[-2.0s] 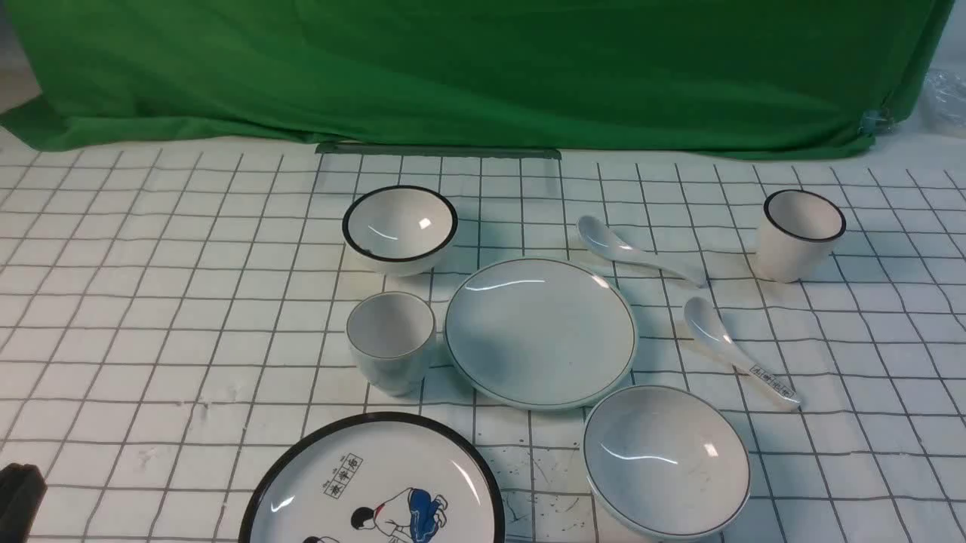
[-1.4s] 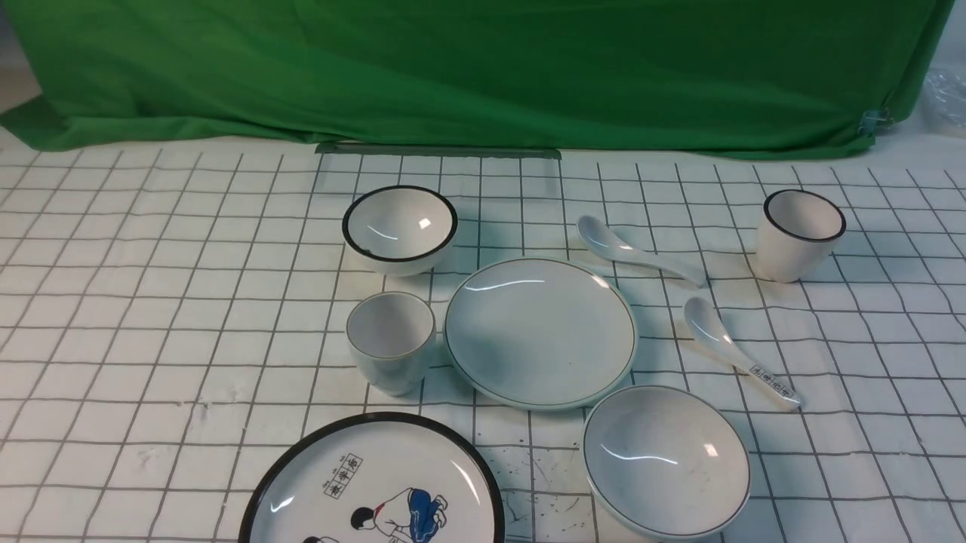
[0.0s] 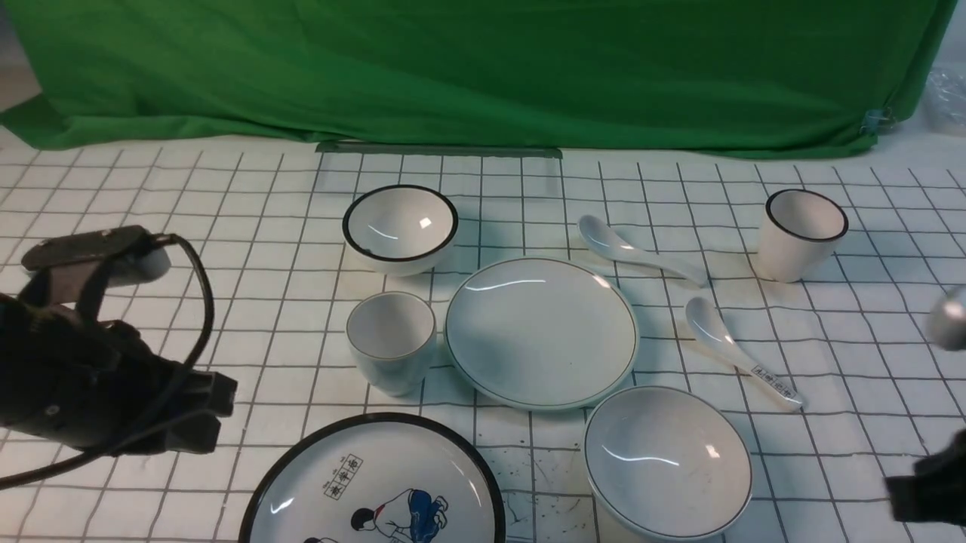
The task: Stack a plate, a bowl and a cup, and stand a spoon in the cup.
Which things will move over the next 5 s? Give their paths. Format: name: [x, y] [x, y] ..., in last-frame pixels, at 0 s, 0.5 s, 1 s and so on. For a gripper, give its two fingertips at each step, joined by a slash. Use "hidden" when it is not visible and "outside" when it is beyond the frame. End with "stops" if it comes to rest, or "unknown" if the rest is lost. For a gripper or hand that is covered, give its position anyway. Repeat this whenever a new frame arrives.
pale thin-rimmed bowl: [666, 463] [666, 463] [661, 457] [610, 352] [548, 309] [540, 317] stops
pale thin-rimmed cup: [391, 342] [391, 342] [391, 342] [391, 342] [391, 342] [391, 342] [391, 342] [392, 316] [418, 273] [479, 285] [540, 297]
robot's left gripper: [209, 431]/[210, 431] [192, 410]/[192, 410] [188, 414]/[189, 414] [188, 402]/[189, 402] [188, 406]/[189, 406] [252, 324]/[252, 324] [324, 280]/[350, 283] [357, 340]/[368, 341] [454, 222]/[459, 222] [504, 287]/[508, 288] [494, 274]/[532, 282]
robot's right gripper: [929, 474]/[934, 473] [745, 418]/[763, 415] [707, 466]/[733, 462] [673, 290]/[681, 289] [601, 302]/[608, 302] [578, 286]/[620, 281] [753, 108]/[757, 107] [755, 165]/[776, 157] [742, 144]/[767, 135] [735, 132]/[762, 120] [689, 176]/[743, 150]

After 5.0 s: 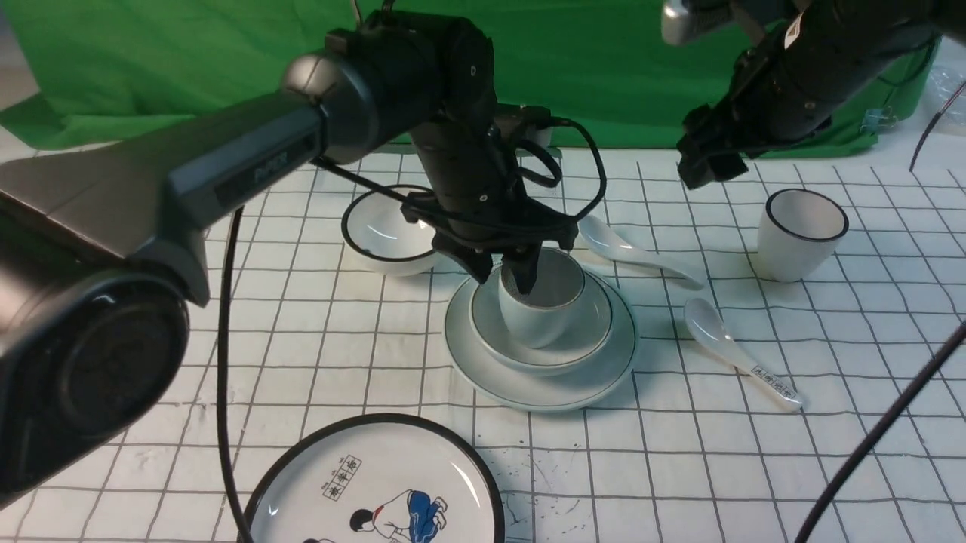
plain white ceramic spoon: [637, 250] [637, 250] [654, 247] [646, 191] [581, 259] [579, 261] [576, 265] [574, 268] [571, 274] stops
robot's left gripper: [494, 274]/[532, 282] [499, 148]/[524, 152] [500, 134]/[516, 136] [436, 29]/[454, 33] [326, 34]/[347, 40] [316, 31]/[337, 37] [306, 27]/[327, 33] [306, 29]/[327, 35] [306, 29]/[327, 35] [306, 28]/[327, 35] [248, 25]/[270, 33]
robot's right gripper: [689, 176]/[743, 150] [651, 280]/[694, 255] [665, 273]/[678, 266] [685, 218]/[695, 204] [658, 272]/[655, 253] [634, 254]/[632, 235] [629, 261]/[627, 240] [634, 267]/[633, 245] [636, 250]/[636, 222] [631, 227]/[632, 198] outside

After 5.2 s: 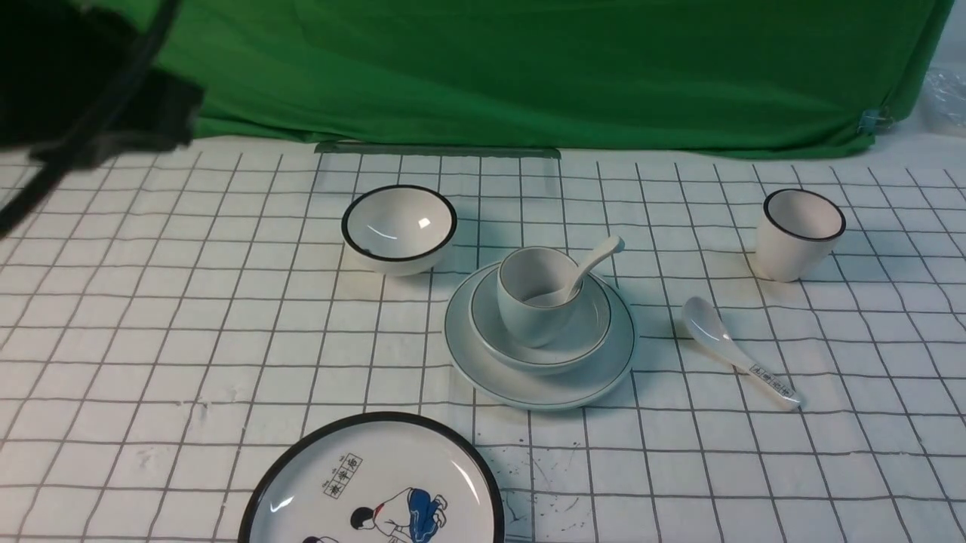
robot's left gripper: [107, 143]/[132, 148] outside/[7, 423] [1, 434]/[2, 434] outside outside outside stops

